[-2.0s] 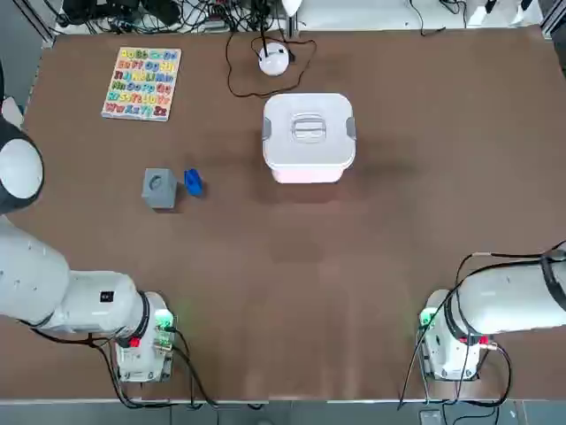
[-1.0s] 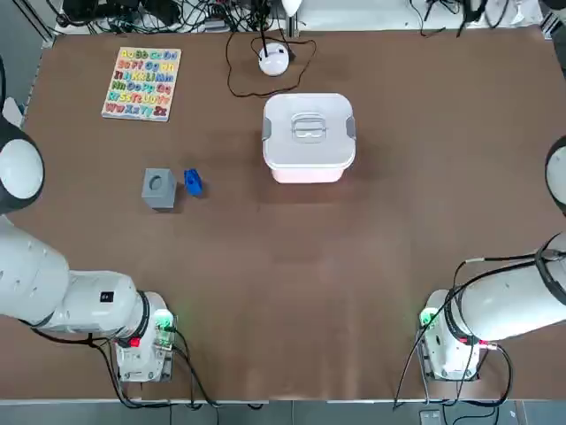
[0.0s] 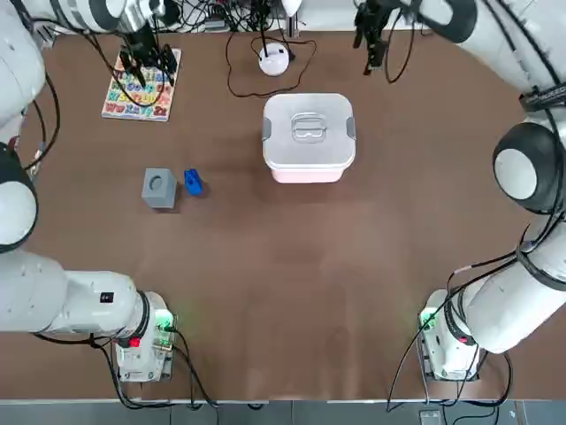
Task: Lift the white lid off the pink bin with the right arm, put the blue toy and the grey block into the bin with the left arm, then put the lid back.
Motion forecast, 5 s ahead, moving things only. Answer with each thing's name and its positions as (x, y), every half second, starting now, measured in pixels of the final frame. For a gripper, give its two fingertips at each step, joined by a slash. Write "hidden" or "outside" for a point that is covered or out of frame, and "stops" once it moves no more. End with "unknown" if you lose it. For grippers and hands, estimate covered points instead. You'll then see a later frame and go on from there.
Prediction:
white lid with handle: (309, 130) (309, 130) (309, 130) (309, 130) (309, 130) (309, 130) (310, 129) (333, 110) (361, 89) (376, 80) (391, 72)
blue toy: (193, 182) (193, 182) (193, 182) (193, 182) (193, 182) (189, 178) (185, 131) (209, 96) (235, 70) (259, 99) (282, 129)
left gripper: (143, 86)/(172, 84) (156, 120)/(183, 119) (169, 154)/(195, 154) (177, 174)/(201, 173) (180, 182)/(202, 182) (180, 174)/(195, 174) (176, 127)/(192, 124) (200, 92)/(216, 88) (225, 66)/(242, 62) (244, 73)/(263, 68) (263, 80)/(284, 73)
right gripper: (356, 48)/(366, 74) (338, 71)/(346, 96) (320, 94)/(325, 118) (311, 109)/(314, 128) (309, 120)/(310, 130) (309, 123)/(309, 127) (310, 120)/(310, 124) (333, 98)/(334, 102) (361, 75)/(362, 80) (376, 66)/(377, 71) (392, 58)/(393, 62)

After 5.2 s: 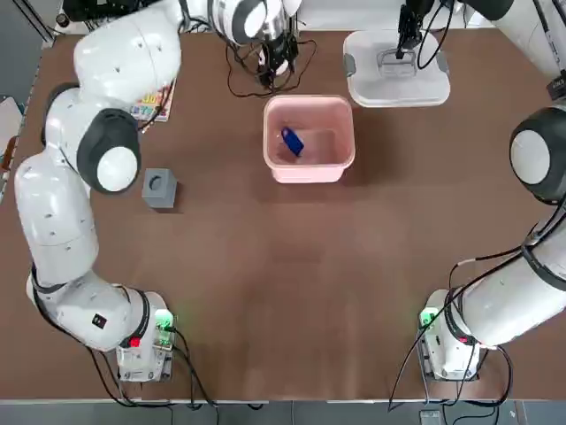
blue toy: (292, 141) (292, 156) stops
grey block with hole: (159, 188) (159, 188) (159, 188) (159, 188) (159, 188) (159, 188) (160, 187) (160, 171) (167, 121) (213, 92) (262, 96)
left gripper: (271, 83)/(293, 75) (208, 64)/(235, 57) (153, 70)/(183, 64) (146, 121)/(172, 116) (149, 155)/(174, 150) (154, 180)/(177, 176) (159, 184)/(174, 181) (160, 165)/(171, 162) (167, 111)/(179, 107) (213, 78)/(225, 74) (262, 82)/(274, 78)

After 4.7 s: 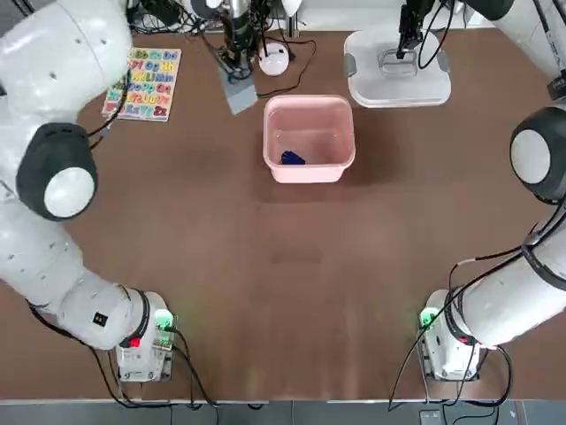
white lid with handle: (397, 69) (397, 69) (397, 69) (396, 69) (377, 72) (346, 88) (324, 106) (314, 120) (311, 125) stops
grey block with hole: (239, 90) (278, 100) (293, 124) (303, 140) (305, 145) (305, 145) (305, 145) hidden hidden hidden hidden
left gripper: (239, 75)/(250, 71) (278, 87)/(289, 82) (289, 98)/(303, 92) (261, 72)/(282, 62) outside outside outside outside outside outside outside
right gripper: (399, 55)/(400, 59) (399, 55)/(400, 59) (399, 55)/(400, 59) (397, 54)/(398, 59) (378, 58)/(379, 63) (347, 75)/(347, 80) (325, 94)/(325, 98) (314, 107)/(314, 112) (311, 114)/(311, 118) (310, 116)/(310, 120) (310, 119)/(310, 123)

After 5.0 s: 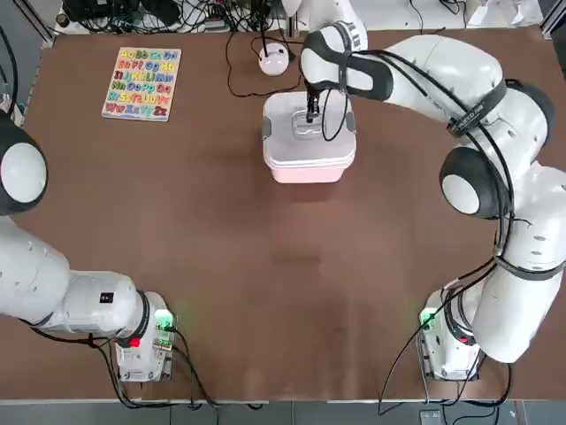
right gripper: (310, 119)/(310, 123) (310, 119)/(310, 123) (310, 120)/(310, 125) (310, 118)/(311, 130) (311, 117)/(312, 134) (311, 115)/(313, 139) (311, 115)/(314, 140) (317, 99)/(320, 124) (342, 62)/(351, 89) (392, 39)/(417, 56) (453, 27)/(488, 33)

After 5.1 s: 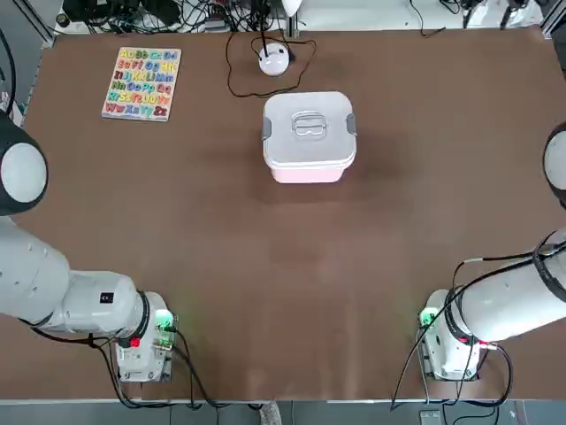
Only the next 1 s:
right gripper: (465, 26)/(501, 29) (496, 22)/(534, 19) (497, 19)/(536, 17)

